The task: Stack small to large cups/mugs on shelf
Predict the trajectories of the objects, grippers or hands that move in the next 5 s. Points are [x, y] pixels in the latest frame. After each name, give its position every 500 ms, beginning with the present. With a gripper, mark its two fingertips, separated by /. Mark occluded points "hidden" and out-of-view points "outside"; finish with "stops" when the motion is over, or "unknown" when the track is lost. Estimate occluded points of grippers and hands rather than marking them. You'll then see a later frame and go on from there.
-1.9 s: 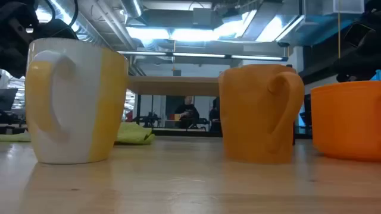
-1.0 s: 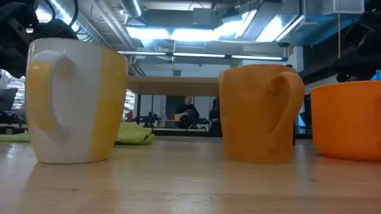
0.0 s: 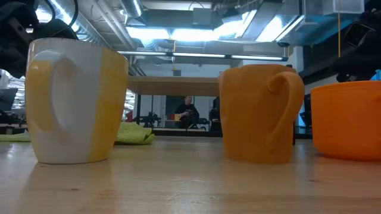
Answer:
robot's left gripper: [96, 80]/[95, 79] [99, 75]/[98, 74] [120, 21]/[119, 18] outside outside outside [92, 22]/[91, 17] [84, 48]/[83, 39] [90, 67]/[91, 60] [96, 77]/[97, 70] [105, 72]/[107, 63]
robot's right gripper: [331, 68]/[329, 71] [316, 46]/[315, 50] [308, 26]/[307, 30] [308, 22]/[307, 25] [312, 7]/[310, 11] outside outside outside outside outside outside

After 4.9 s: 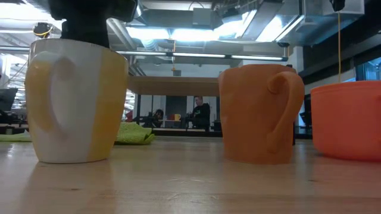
yellow and white striped mug: [77, 101] [72, 100] [68, 98] [79, 101] [57, 100] [67, 96] [74, 46] [130, 36] [155, 44] [156, 54] [157, 57]
robot's left gripper: [105, 72]/[107, 64] [105, 70]/[107, 61] [78, 77]/[76, 69] [72, 78]/[68, 71] [82, 93]/[82, 89] [85, 92]/[85, 91] [94, 52]/[94, 52] [142, 20]/[142, 20] [159, 44]/[159, 44] [158, 52]/[158, 52] [156, 59]/[156, 59]
robot's right gripper: outside outside outside outside outside outside outside/[299, 10] [299, 16]/[303, 25] [292, 26]/[298, 35] [277, 27]/[284, 38] [276, 27]/[283, 38]

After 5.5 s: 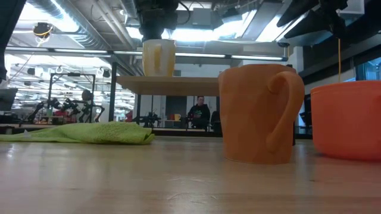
tall dull orange mug: [261, 114] [261, 114] [261, 114] [261, 114] [261, 114] [261, 114] [261, 114] [261, 114] [260, 113] [256, 106] [243, 72]
robot's left gripper: [159, 58]/[159, 58] [162, 46]/[163, 45] outside outside outside outside [115, 19]/[115, 12] [113, 36]/[113, 31] [117, 40]/[117, 36] stops
robot's right gripper: [276, 28]/[283, 38] [276, 28]/[283, 38] [276, 30]/[283, 40] [268, 61]/[274, 73] [275, 68]/[278, 84] [279, 37]/[271, 52] [240, 74]/[237, 82] [242, 91]/[240, 97] [241, 98]/[241, 101] [252, 101]/[251, 101] [250, 77]/[250, 77]

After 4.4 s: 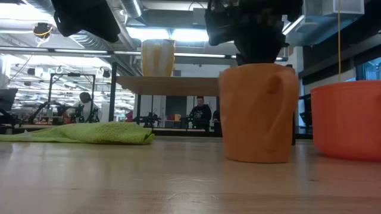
tall dull orange mug: [259, 113] [246, 79] [233, 45] [217, 44] [210, 58] [207, 61] stops
robot's left gripper: [117, 41]/[118, 36] [119, 41]/[119, 36] [126, 44]/[128, 40] [136, 40]/[137, 36] [139, 48]/[140, 43] [144, 52]/[146, 48] [143, 53]/[145, 49] [142, 55]/[143, 51] [144, 56]/[145, 52] [142, 53]/[143, 49] [142, 53]/[142, 49]
robot's right gripper: [248, 100]/[248, 101] [249, 86]/[249, 86] [239, 32]/[239, 32] [226, 37]/[227, 37] [212, 55]/[212, 55] [208, 56]/[210, 58] [201, 53]/[203, 55] [215, 32]/[217, 34] [225, 25]/[225, 26] [188, 23]/[188, 24] [193, 31]/[193, 31]

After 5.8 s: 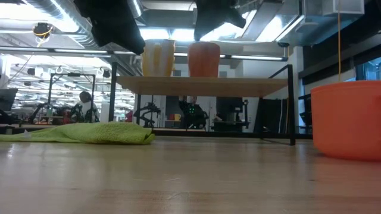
short bright orange mug: [352, 121] [352, 121] [352, 121] [352, 121] [352, 121] [352, 121] [352, 121] [352, 121] [332, 102] [289, 55] [258, 49]
robot's left gripper: [142, 53]/[143, 49] [142, 53]/[143, 49] [142, 52]/[143, 49] [142, 52]/[142, 48] [140, 47]/[139, 43] [139, 47]/[139, 43] [139, 47]/[139, 43] [140, 48]/[140, 43] [140, 48]/[140, 43] [146, 47]/[146, 43] [151, 42]/[152, 37]
robot's right gripper: [195, 40]/[195, 40] [199, 42]/[199, 42] [199, 21]/[201, 25] [284, 8]/[288, 16] [338, 58]/[347, 65] [349, 91]/[359, 97] [345, 94]/[352, 99] [344, 103]/[347, 105] [345, 98]/[345, 98] [294, 22]/[294, 22] [254, 38]/[254, 38]

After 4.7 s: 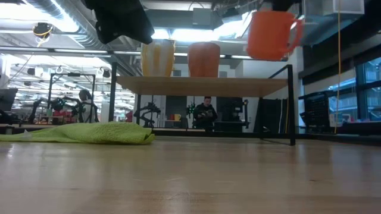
short bright orange mug: [272, 36] [249, 57] [250, 62] [246, 63] stops
robot's left gripper: [151, 42]/[152, 38] [151, 42]/[152, 37] [150, 46]/[151, 41] [152, 47]/[153, 43] [152, 47]/[153, 43] outside outside outside outside outside [85, 8]/[82, 5]
robot's right gripper: [275, 25]/[275, 25] [250, 48]/[250, 48] [252, 60]/[252, 60] [252, 60]/[252, 60] [244, 48]/[247, 50] outside outside outside outside outside outside

